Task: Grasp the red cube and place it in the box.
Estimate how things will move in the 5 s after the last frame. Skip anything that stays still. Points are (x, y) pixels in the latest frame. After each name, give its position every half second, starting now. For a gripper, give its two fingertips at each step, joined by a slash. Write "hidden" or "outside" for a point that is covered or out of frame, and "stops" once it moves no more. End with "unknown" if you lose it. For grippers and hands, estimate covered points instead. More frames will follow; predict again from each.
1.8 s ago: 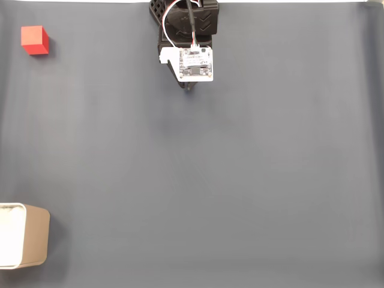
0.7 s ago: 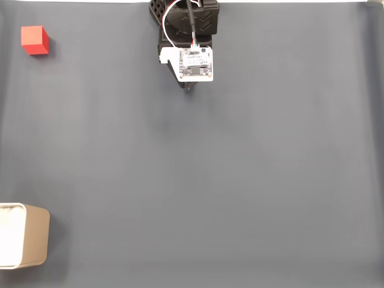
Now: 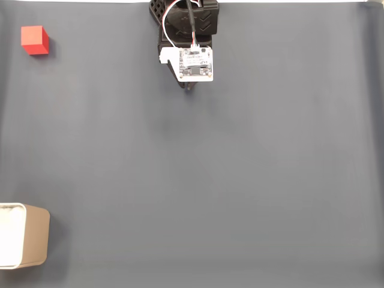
black robot gripper: (184, 88)/(189, 90) (183, 88)/(188, 90) (183, 91)/(188, 93) (184, 100)/(190, 102) (185, 108)/(191, 109) (181, 110)/(187, 111) (142, 112)/(149, 114) (80, 91)/(85, 96) (42, 53)/(45, 57) (22, 20)/(24, 23) (21, 7)/(26, 13)

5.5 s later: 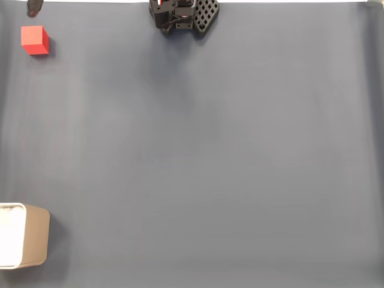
black robot gripper: (22, 0)/(32, 16) (17, 0)/(29, 26) (11, 0)/(16, 33) (20, 0)/(21, 42) (29, 1)/(28, 48) (39, 4)/(36, 51) (41, 13)/(40, 57) (38, 22)/(41, 64) (39, 22)/(41, 64) stops

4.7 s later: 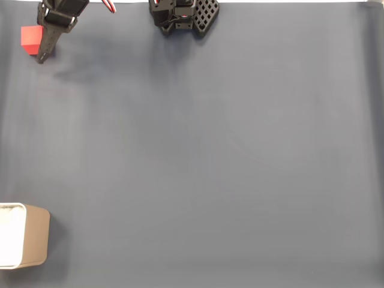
red cube: (35, 40) (35, 40) (35, 40) (35, 41) (35, 41) (35, 41) (35, 41) (37, 43) (29, 44) (14, 51) (14, 79)
black robot gripper: (40, 23)/(40, 63) (40, 26)/(39, 65) (37, 28)/(35, 67) (36, 30)/(35, 70) (36, 31)/(34, 68) (36, 32)/(33, 63) (36, 32)/(33, 57) (37, 34)/(35, 58) (28, 32)/(31, 60) (13, 37)/(16, 69) (5, 62)/(18, 99)

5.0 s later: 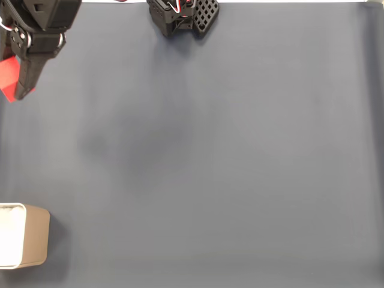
red cube: (14, 79) (14, 110) (8, 153) hidden hidden hidden hidden hidden hidden hidden (11, 237)
black robot gripper: (5, 62)/(18, 99) (5, 93)/(26, 130) (2, 136)/(21, 173) (0, 170)/(7, 207) (0, 190)/(0, 226) (0, 200)/(0, 235) (0, 208)/(0, 240) (0, 208)/(0, 240) (0, 208)/(0, 241) (0, 208)/(7, 250) (0, 208)/(13, 255)

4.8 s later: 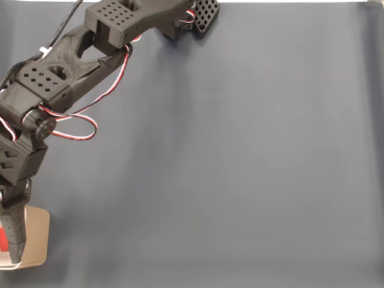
black robot gripper: (0, 208)/(16, 262) (0, 208)/(10, 244) (0, 208)/(4, 225) (0, 200)/(0, 207) (9, 188)/(11, 196) (114, 161)/(121, 165) (172, 131)/(180, 132) (182, 115)/(188, 116) (183, 104)/(189, 105) (183, 96)/(189, 98) (184, 89)/(189, 91)

